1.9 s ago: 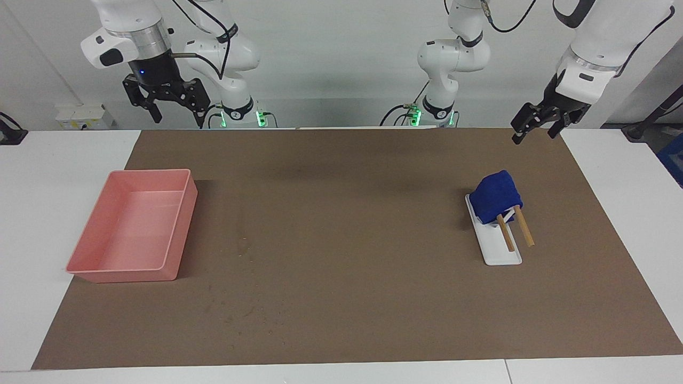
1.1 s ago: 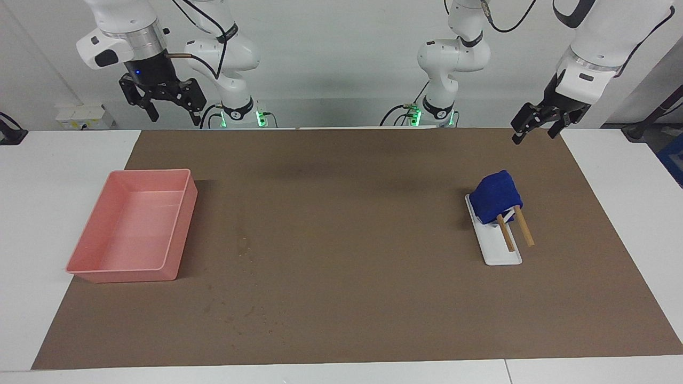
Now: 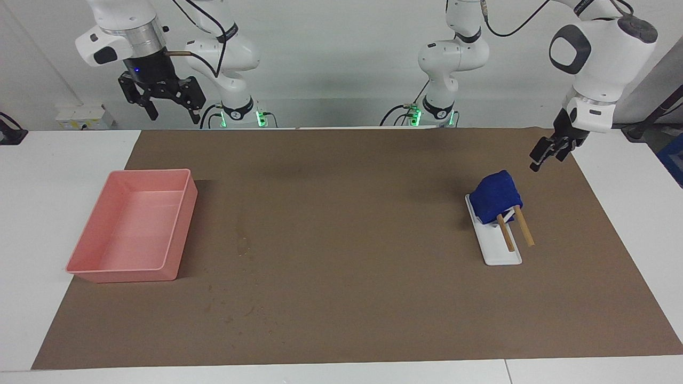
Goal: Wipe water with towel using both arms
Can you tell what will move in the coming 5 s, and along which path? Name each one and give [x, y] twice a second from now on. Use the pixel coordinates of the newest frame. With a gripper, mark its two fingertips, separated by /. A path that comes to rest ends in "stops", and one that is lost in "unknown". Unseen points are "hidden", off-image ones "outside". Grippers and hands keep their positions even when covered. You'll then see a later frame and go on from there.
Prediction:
robot's left gripper: [538, 167]/[562, 157] [512, 182]/[532, 169] [494, 189]/[519, 181] [497, 189]/[516, 184] [503, 187]/[511, 185] [503, 187]/[510, 185] [503, 187]/[510, 185] [509, 184]/[515, 182] [500, 187]/[522, 178] [500, 187]/[517, 180] [509, 184]/[511, 183]

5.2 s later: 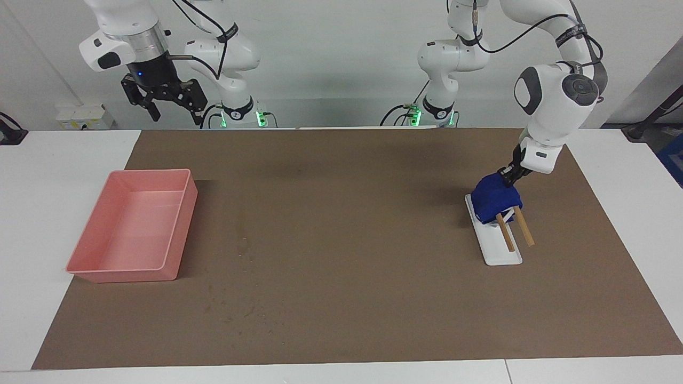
blue towel: [496, 197] [505, 192] [505, 185] [462, 182] [414, 169] [375, 162] [350, 162] [345, 159] [342, 157] [332, 162] [280, 188]
robot's left gripper: [510, 183]/[511, 183] [519, 177]/[521, 177] [524, 168]/[525, 167] [472, 163]/[473, 162] [414, 144]/[414, 143] [379, 142]/[378, 141] [357, 137]/[356, 136] [348, 136]/[347, 135] [346, 136]/[344, 134] [375, 146]/[364, 132] [459, 170]/[456, 148]
robot's right gripper: [159, 119]/[198, 122] [159, 119]/[198, 123] [162, 119]/[200, 124] [204, 119]/[232, 127] [269, 124]/[283, 141] [309, 125]/[313, 146] [330, 131]/[332, 155] [336, 137]/[337, 154] [333, 148]/[333, 151] [326, 152]/[326, 154] [279, 173]/[280, 175]

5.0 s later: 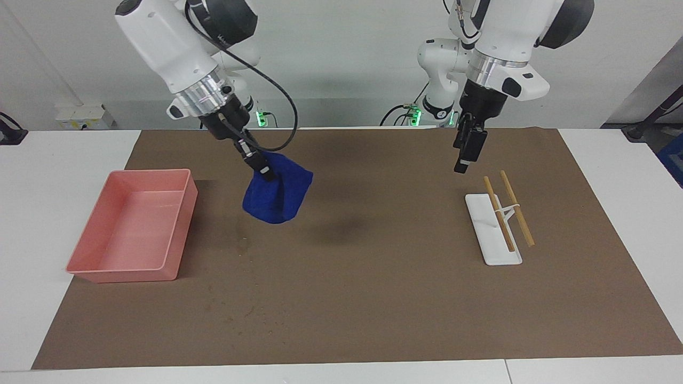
blue towel: [277, 189] [244, 253] [250, 278] [248, 269] [240, 244] [232, 221] [231, 202] [196, 195] [143, 191] [146, 199] [153, 204]
robot's left gripper: [461, 170]/[459, 148] [494, 162]/[508, 141] [523, 145]/[549, 132] [513, 140]/[543, 133] [511, 140]/[541, 133] [517, 137]/[550, 133] [521, 142]/[554, 138] [523, 149]/[557, 145] [514, 151]/[549, 148] stops
robot's right gripper: [275, 176]/[276, 178] [240, 246]/[242, 247] [247, 276]/[249, 278] [246, 249]/[247, 250] [235, 229]/[236, 231] [221, 204]/[222, 206] [226, 181]/[228, 182] [209, 155]/[212, 156] [137, 175]/[140, 177] [134, 188]/[137, 189] [140, 195]/[148, 197]

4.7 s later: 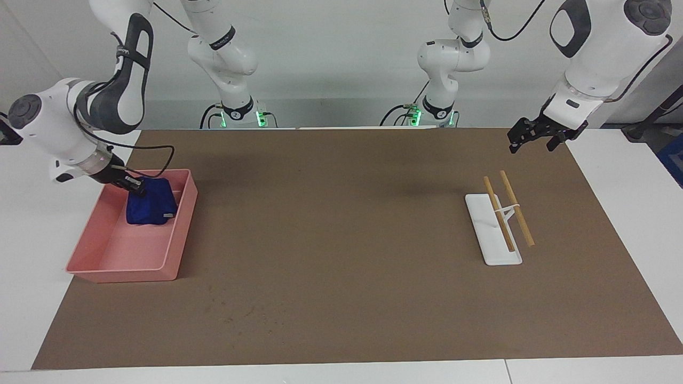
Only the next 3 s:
robot's right gripper: [140, 194]/[143, 195] [133, 192]/[151, 197] [132, 174]/[164, 178] [142, 147]/[181, 153] [133, 139]/[173, 144] [138, 138]/[178, 143] [145, 141]/[183, 144]

